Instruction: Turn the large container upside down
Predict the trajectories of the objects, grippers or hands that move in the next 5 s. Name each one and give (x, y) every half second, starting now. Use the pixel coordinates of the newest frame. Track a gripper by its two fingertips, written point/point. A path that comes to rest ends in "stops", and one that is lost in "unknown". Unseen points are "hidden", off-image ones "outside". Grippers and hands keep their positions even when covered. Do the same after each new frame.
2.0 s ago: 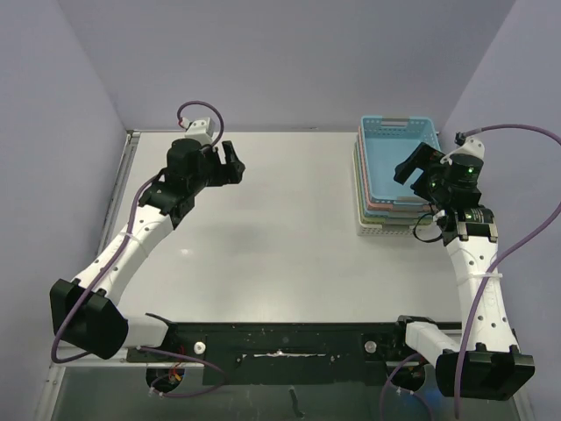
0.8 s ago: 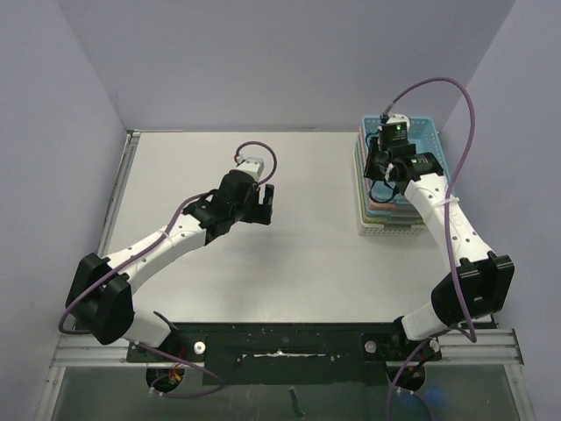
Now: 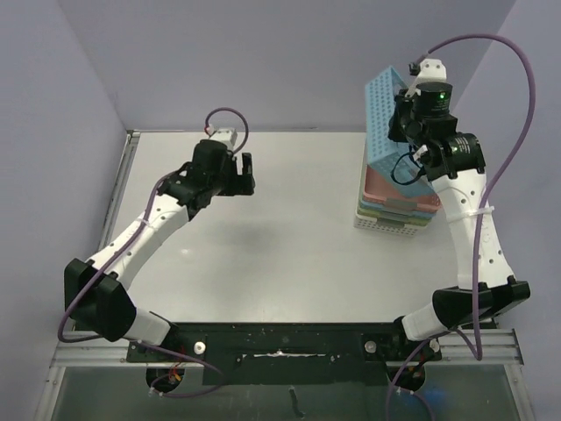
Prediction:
light blue perforated basket: (400, 131) (310, 116) (247, 156) (208, 177) (232, 187) (251, 199) (261, 189) (261, 189) (264, 185) (273, 175) (281, 164)
pink perforated basket: (402, 168) (402, 168) (402, 168) (402, 168) (402, 168) (402, 168) (402, 168) (403, 167) (398, 159) (379, 141) (357, 127)
robot's left gripper: (229, 182)/(254, 183) (154, 157)/(179, 147) (149, 187)/(169, 172) (146, 177)/(167, 162) (156, 174)/(176, 161) (173, 176)/(193, 165) (207, 185)/(228, 180) (206, 195)/(228, 190) (215, 204)/(235, 200) (232, 209)/(252, 205) (265, 175)/(282, 171)
robot's right gripper: (392, 122)/(393, 122) (310, 114)/(311, 114) (251, 141)/(252, 141) (216, 155)/(216, 155) (258, 168)/(259, 169) (271, 156)/(287, 169) (359, 134)/(385, 146) (363, 169)/(371, 170) (378, 158)/(379, 158) (374, 127)/(375, 127) (360, 132)/(361, 132)

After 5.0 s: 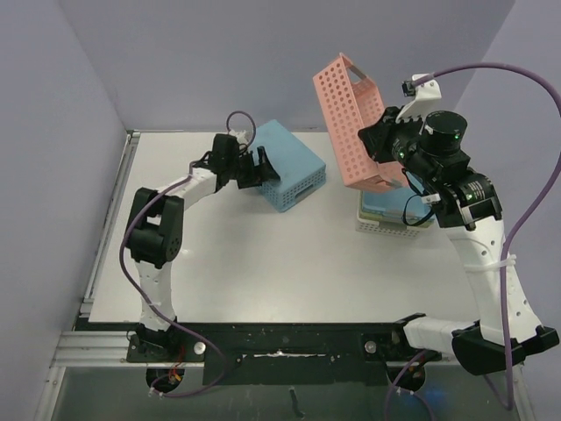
pink perforated basket: (361, 125) (311, 138) (228, 185) (230, 207) (247, 215) (255, 219) (255, 219) (250, 215) (230, 195) (216, 181) (216, 181)
light blue perforated basket: (399, 176) (399, 176) (399, 176) (399, 176) (399, 176) (400, 176) (405, 176) (400, 174) (348, 157) (289, 168) (247, 234)
olive green perforated basket: (397, 184) (397, 184) (397, 184) (397, 184) (397, 184) (398, 184) (402, 185) (404, 188) (397, 194) (393, 198) (393, 198)
white perforated basket: (394, 192) (394, 192) (394, 192) (394, 192) (394, 192) (395, 192) (397, 193) (398, 197) (393, 202) (390, 205) (390, 205)
robot's left gripper: (263, 182)/(280, 177) (190, 127)/(206, 118) (116, 105)/(139, 89) (138, 111)/(160, 97) (177, 124)/(200, 115) (243, 170)/(267, 169) (300, 238)/(321, 248) (285, 248)/(306, 257) (234, 215)/(256, 214) (166, 164)/(187, 152) (155, 165)/(177, 150)
robot's right gripper: (361, 131)/(362, 131) (334, 142)/(335, 142) (231, 177)/(231, 177) (246, 197)/(246, 197) (276, 187)/(292, 197) (345, 160)/(373, 168) (363, 176)/(368, 177) (392, 166)/(393, 166) (396, 131)/(396, 131) (297, 168)/(297, 168) (259, 214)/(260, 214)

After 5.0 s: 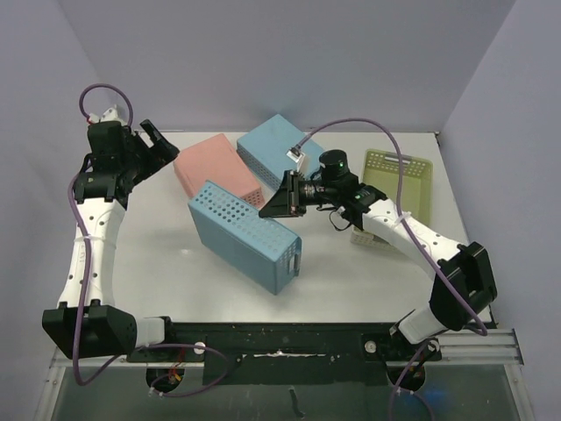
light blue perforated basket: (245, 237) (274, 230) (281, 244) (281, 244) (276, 247) (247, 266) (241, 269) (241, 270) (240, 272) (239, 272) (229, 267)
olive green perforated basket: (393, 198) (393, 198) (393, 198) (393, 198) (393, 198) (393, 198) (395, 198) (409, 195) stops
white perforated basket: (390, 205) (390, 205) (390, 205) (390, 205) (390, 205) (390, 205) (392, 205) (407, 201) stops
robot's left gripper: (155, 165)/(177, 150) (171, 173)/(193, 160) (218, 170)/(242, 165) (277, 177)/(301, 179) (326, 215)/(348, 220) (269, 221)/(291, 222) (265, 202)/(288, 203) (321, 258)/(339, 271) (304, 264)/(322, 275) (318, 288)/(334, 304) (305, 276)/(322, 287)
robot's right gripper: (260, 214)/(260, 214) (290, 211)/(291, 211) (308, 213)/(318, 219) (345, 184)/(369, 191) (404, 192)/(430, 207) (369, 186)/(397, 197) (360, 202)/(371, 206) (395, 204)/(396, 205) (380, 195)/(408, 202) (373, 191)/(395, 196) (377, 196)/(380, 196)

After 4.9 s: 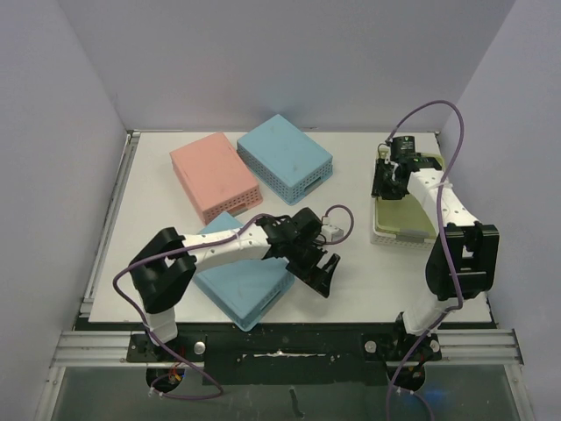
pink perforated basket: (216, 180) (199, 172) (191, 168) stops
light blue perforated basket: (238, 270) (209, 258) (195, 252) (195, 252) (195, 252) (194, 252) (190, 253) (185, 254) (182, 254) (178, 254) (176, 253)
olive green perforated basket: (410, 194) (416, 196) (419, 197) (426, 183) (378, 176) (285, 196) (275, 218) (283, 230) (275, 242) stops
white perforated basket: (407, 201) (410, 203) (405, 205) (394, 209) (388, 211) stops
robot's left gripper: (310, 283)/(327, 295) (272, 246)/(292, 251) (302, 210)/(320, 214) (333, 210)/(351, 215) (298, 192)/(317, 193) (189, 172)/(208, 160) (194, 177)/(212, 166) (205, 183)/(223, 173) (212, 186)/(231, 177) (234, 195)/(254, 190) (254, 201)/(276, 200)
robot's right gripper: (375, 196)/(381, 197) (387, 193)/(388, 193) (401, 182)/(402, 182) (421, 170)/(422, 170) (388, 129)/(389, 129) (284, 187)/(284, 187) (301, 208)/(301, 208) (318, 223)/(318, 223) (312, 243)/(314, 245) (332, 203)/(353, 209) (350, 204)/(369, 212)

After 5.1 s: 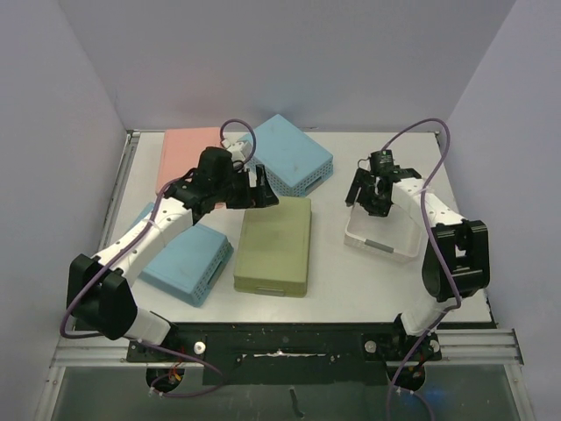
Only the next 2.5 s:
white perforated basket: (388, 211) (391, 212) (380, 199) (334, 161) (358, 191) (373, 209)
robot's left gripper: (256, 202)/(278, 201) (257, 204)/(280, 203) (251, 200)/(274, 200) (208, 186)/(233, 183) (213, 189)/(238, 186) (216, 192)/(240, 187)
robot's right gripper: (349, 205)/(367, 212) (354, 204)/(361, 206) (354, 189)/(354, 189) (347, 165)/(347, 165) (387, 196)/(388, 198) (413, 184)/(440, 202)

